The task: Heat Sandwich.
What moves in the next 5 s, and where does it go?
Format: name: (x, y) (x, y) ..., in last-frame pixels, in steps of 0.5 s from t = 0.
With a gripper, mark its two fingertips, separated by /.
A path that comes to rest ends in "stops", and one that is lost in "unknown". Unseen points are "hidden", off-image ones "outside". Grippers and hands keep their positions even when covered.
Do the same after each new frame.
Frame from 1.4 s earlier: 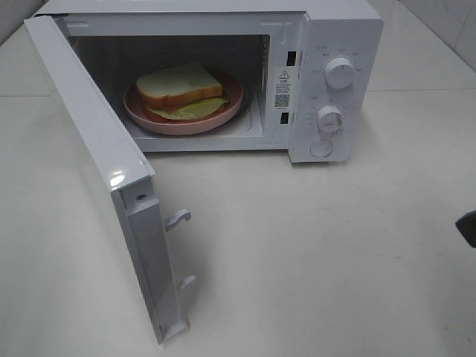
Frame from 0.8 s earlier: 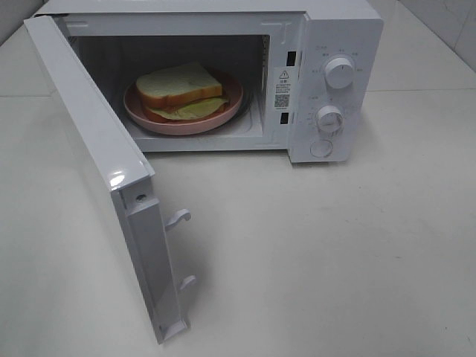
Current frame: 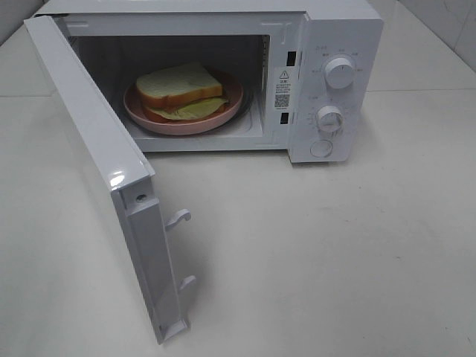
white microwave door: (103, 168) (103, 168) (103, 168) (103, 168) (103, 168) (103, 168) (103, 168) (103, 168) (103, 168) (113, 160) (139, 139)

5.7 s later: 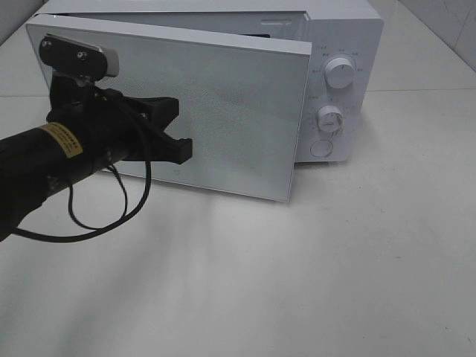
white microwave door: (174, 110) (177, 97) (177, 97) (178, 95) stops
left gripper: (170, 103)/(176, 106) (224, 79)/(231, 82) (251, 61)/(258, 63) (273, 61)/(281, 63) (280, 59)/(287, 61) (284, 59)/(291, 61) (279, 71)/(287, 73) (289, 101)/(300, 108) (268, 166)/(277, 182) (189, 178)/(195, 191) (78, 131)/(82, 139)

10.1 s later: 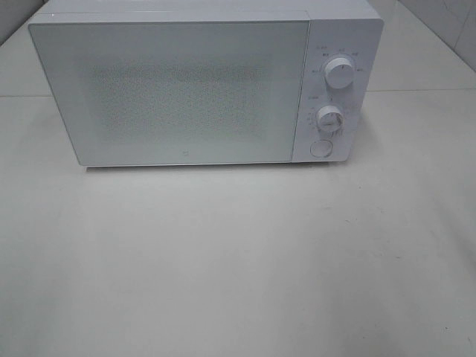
right gripper: outside (450, 64)/(469, 54) (415, 85)/(447, 81) (375, 107)/(414, 110) (354, 126)/(398, 131) (342, 138)/(386, 142) (320, 136)/(365, 139) (307, 121)/(351, 123) (306, 117)/(348, 118) (310, 119)/(346, 119) (317, 118)/(341, 119)

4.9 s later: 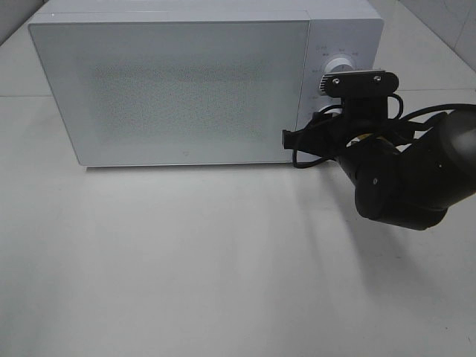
right gripper: (317, 118)/(341, 119) (318, 116)/(341, 122) (320, 111)/(339, 126) (326, 108)/(334, 130) (329, 106)/(330, 132) (331, 106)/(328, 132) (333, 101)/(327, 140) (333, 92)/(326, 158) (327, 93)/(326, 165) (301, 112)/(327, 173) (302, 156)/(338, 188)

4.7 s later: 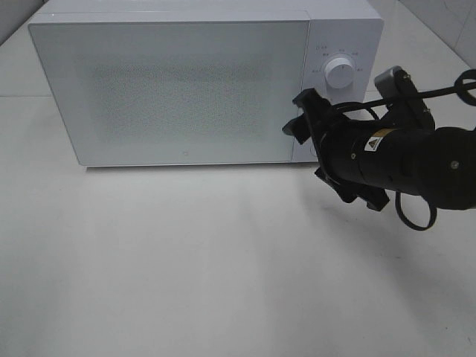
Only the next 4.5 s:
right gripper: (288, 129)/(326, 177) (312, 173)/(346, 196) (362, 208)/(397, 216) (416, 222)/(455, 229) outside outside outside outside outside outside

